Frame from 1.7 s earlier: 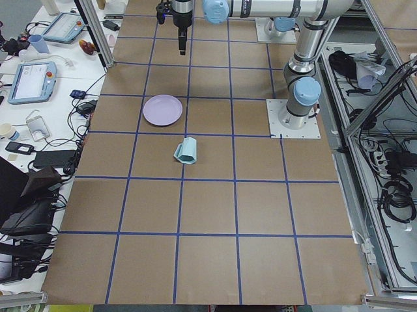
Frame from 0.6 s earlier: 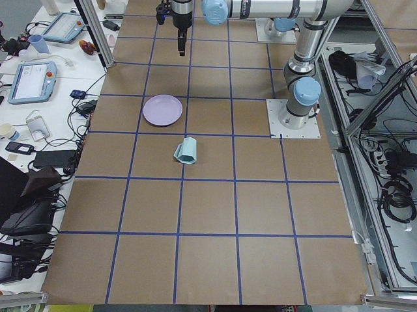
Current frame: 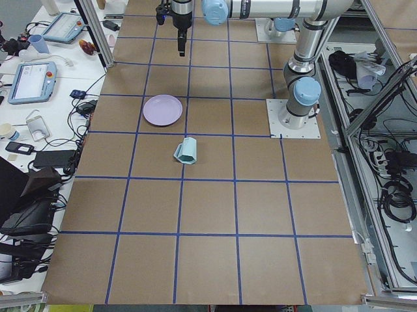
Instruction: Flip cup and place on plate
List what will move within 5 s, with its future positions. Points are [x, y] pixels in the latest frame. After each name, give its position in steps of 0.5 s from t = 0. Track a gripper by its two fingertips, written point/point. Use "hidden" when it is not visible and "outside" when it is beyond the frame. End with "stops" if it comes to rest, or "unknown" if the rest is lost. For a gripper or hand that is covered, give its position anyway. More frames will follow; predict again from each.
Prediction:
robot's left gripper: [182, 57]/[184, 43] [182, 57]/[184, 43] [182, 57]/[184, 43] [182, 57]/[184, 43] [182, 57]/[184, 43] [180, 64]/[181, 50] [180, 91]/[183, 73] [183, 124]/[186, 104] [185, 146]/[189, 125] [186, 157]/[189, 136] [188, 163]/[188, 142]

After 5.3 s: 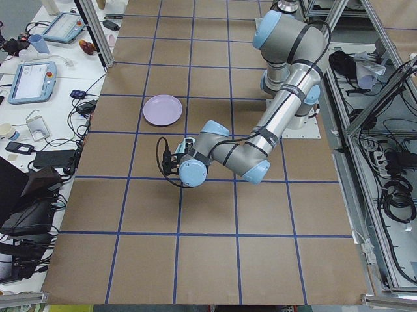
robot's left gripper: [188, 166]/[188, 146] [189, 169]/[188, 150] [190, 170]/[189, 151] [190, 171]/[191, 153] [190, 169]/[191, 152] [189, 166]/[191, 150] [189, 162]/[190, 147] [186, 159]/[188, 143] [185, 155]/[187, 140] [185, 154]/[187, 139] [185, 150]/[186, 141]

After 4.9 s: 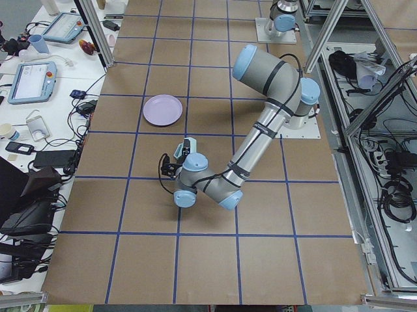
mint green faceted cup: [186, 151] [186, 150] [185, 150] [184, 148] [183, 147] [182, 144] hidden hidden hidden [171, 105] [168, 102]
robot's left gripper: [185, 152]/[186, 140] [185, 147]/[185, 144] [185, 146]/[185, 144] [184, 144]/[184, 142] [183, 140]/[183, 139] [183, 139]/[183, 137] [180, 126]/[180, 124] [180, 119]/[180, 117] [176, 109]/[176, 107] [173, 101]/[173, 99] [170, 97]/[171, 95]

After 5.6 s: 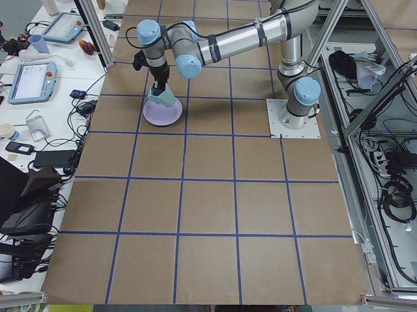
mint green faceted cup: [162, 96] [160, 97] [159, 98] [160, 100] [161, 102] [162, 103] stops
robot's left gripper: [165, 90]/[165, 89] [162, 91]/[163, 90] [163, 94]/[164, 93] [164, 96]/[165, 95] [165, 97]/[165, 96] [166, 99]/[166, 98] [166, 101]/[167, 100] [167, 102]/[168, 100] [165, 105]/[172, 96] [166, 105]/[174, 94] [166, 102]/[173, 91]

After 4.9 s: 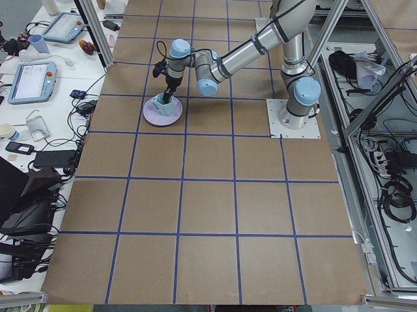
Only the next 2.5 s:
robot's left gripper: [167, 103]/[173, 92] [166, 96]/[172, 85] [167, 87]/[172, 74] [172, 76]/[176, 62] [180, 61]/[183, 47] [186, 52]/[188, 38]

